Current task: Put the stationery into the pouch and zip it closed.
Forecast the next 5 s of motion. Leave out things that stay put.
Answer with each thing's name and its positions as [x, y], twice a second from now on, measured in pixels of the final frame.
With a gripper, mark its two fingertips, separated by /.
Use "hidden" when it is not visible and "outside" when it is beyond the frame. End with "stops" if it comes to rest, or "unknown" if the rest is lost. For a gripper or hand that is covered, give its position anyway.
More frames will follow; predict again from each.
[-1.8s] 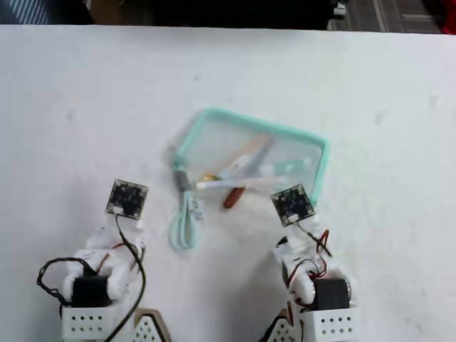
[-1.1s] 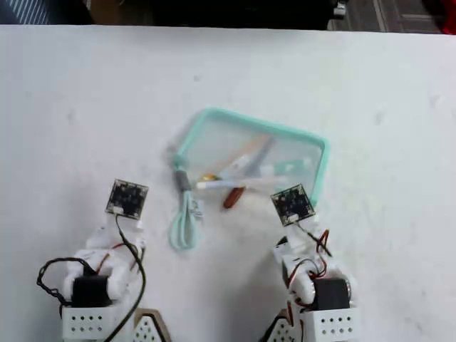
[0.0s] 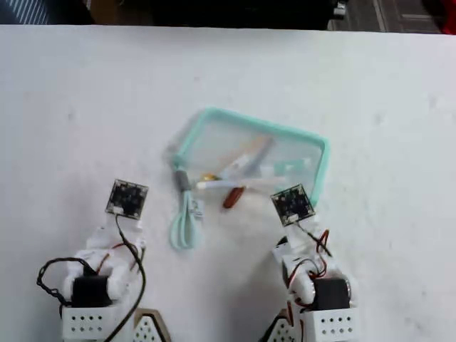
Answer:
right gripper: [294, 235]/[298, 234] [294, 235]/[298, 234] [294, 235]/[298, 234] [294, 235]/[298, 234] [294, 235]/[298, 234] [294, 235]/[298, 234] [294, 235]/[298, 234] [294, 235]/[298, 234] [294, 235]/[298, 234] [294, 235]/[298, 234] [291, 224]/[295, 222]

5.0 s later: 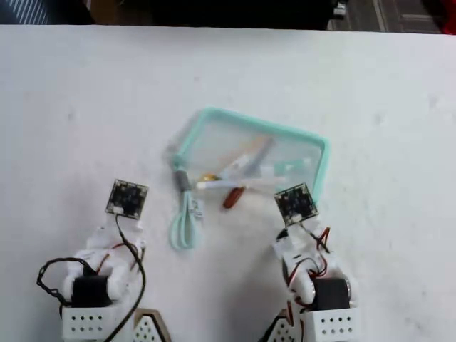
left gripper: [121, 229]/[125, 230] [121, 229]/[125, 229] [118, 227]/[122, 228] [104, 225]/[108, 226] [93, 211]/[97, 211] [103, 177]/[106, 178] [112, 144]/[115, 145] [108, 142]/[111, 143] [93, 145]/[96, 147] [92, 140]/[95, 140] [89, 140]/[93, 140]
right gripper: [291, 224]/[295, 222] [272, 185]/[276, 184] [271, 165]/[275, 163] [288, 168]/[292, 167] [289, 168]/[294, 167] [293, 168]/[297, 167] [296, 167]/[301, 167] [279, 175]/[284, 174] [249, 183]/[253, 180] [219, 179]/[224, 176] [201, 172]/[210, 164]

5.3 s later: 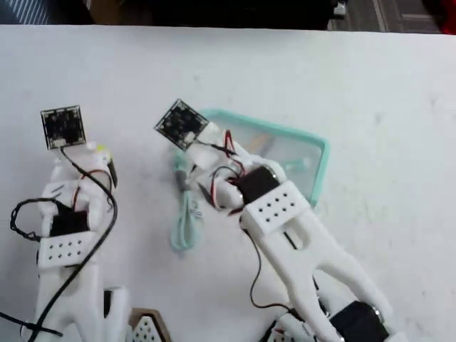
teal mesh zipper pouch: [251, 157] [251, 157] [251, 157] [252, 155] [260, 149] [268, 142] [291, 125] [261, 125] [266, 137] [241, 166] [216, 195]
left gripper: [87, 145]/[91, 144] [88, 144]/[93, 143] [90, 144]/[94, 143] [91, 143]/[95, 143] [90, 144]/[94, 143] [89, 144]/[93, 143] [88, 144]/[93, 143] [91, 143]/[95, 143] [91, 143]/[95, 143] [109, 142]/[114, 142] [127, 141]/[132, 142]
right gripper: [194, 170]/[208, 157] [187, 175]/[202, 164] [181, 181]/[196, 170] [178, 178]/[193, 169] [189, 143]/[202, 135] [201, 107]/[211, 101] [234, 73]/[247, 69] [274, 69]/[292, 64] [283, 83]/[302, 78] [249, 115]/[266, 108] [215, 147]/[230, 137]

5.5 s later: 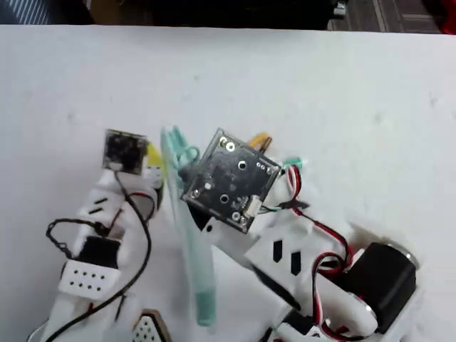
teal mesh zipper pouch: [190, 224] [217, 210] [227, 205] [214, 196] [212, 193] [217, 190] [221, 186] [224, 182] [221, 174] stops
left gripper: [145, 140]/[150, 141] [189, 121]/[192, 123] [162, 127]/[168, 132] [171, 165]/[190, 185] [187, 180]/[206, 209] [193, 183]/[214, 213] [195, 184]/[215, 210] [199, 186]/[214, 208] [192, 180]/[202, 192] [197, 182]/[209, 187] [198, 185]/[208, 190]
right gripper: [181, 178]/[194, 167] [189, 178]/[202, 167] [209, 186]/[224, 169] [187, 160]/[202, 144] [182, 153]/[198, 138] [185, 154]/[201, 139] [190, 162]/[206, 146] [195, 172]/[212, 155] [195, 165]/[212, 148] [225, 131]/[241, 120] [240, 130]/[255, 120]

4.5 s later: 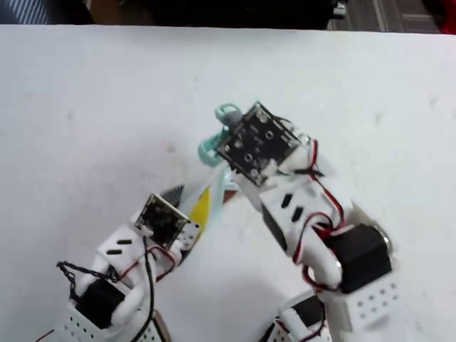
teal mesh zipper pouch: [224, 175] [224, 175] [225, 175] [225, 175] [223, 177] [222, 177] [219, 182] [206, 200] [206, 194] [186, 174] [184, 170]
left gripper: [197, 182]/[209, 187] [198, 185]/[208, 190] [198, 188]/[208, 194] [198, 191]/[208, 198] [200, 193]/[210, 203] [200, 194]/[211, 204] [197, 194]/[214, 206] [183, 193]/[220, 211] [177, 190]/[206, 202] [161, 176]/[182, 182] [159, 175]/[179, 178]
right gripper: [225, 131]/[241, 120] [240, 130]/[255, 120] [255, 129]/[269, 121] [273, 129]/[292, 119] [303, 136]/[351, 109] [308, 130]/[350, 106] [288, 129]/[302, 123] [244, 149]/[255, 142] [244, 166]/[256, 156] [253, 150]/[274, 137] [234, 140]/[253, 128]

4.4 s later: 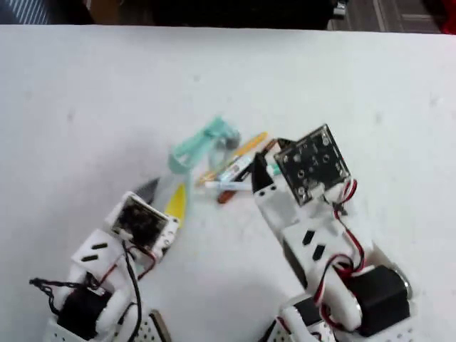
teal mesh zipper pouch: [187, 175] [184, 171] [182, 167] [191, 163] [193, 179] [187, 179] [182, 177] [179, 183] [180, 183] [181, 184] [176, 173]
white pastel pen: [251, 187] [251, 187] [251, 187] [251, 187] hidden hidden hidden [257, 187] [255, 197] [253, 207] [251, 209]
left gripper: [161, 177]/[183, 182] [159, 175]/[180, 179] [157, 174]/[176, 175] [157, 174]/[187, 180] [161, 178]/[198, 192] [164, 180]/[186, 188] [163, 184]/[173, 188] [162, 188]/[171, 194] [164, 189]/[172, 195] [165, 189]/[173, 197] [159, 181]/[167, 186]
right gripper: [257, 152]/[279, 138] [238, 142]/[257, 130] [219, 132]/[236, 121] [214, 123]/[230, 113] [210, 150]/[222, 139] [209, 162]/[219, 150] [230, 151]/[240, 139] [251, 141]/[263, 131] [257, 133]/[269, 124] [264, 124]/[276, 116] [258, 147]/[290, 120]

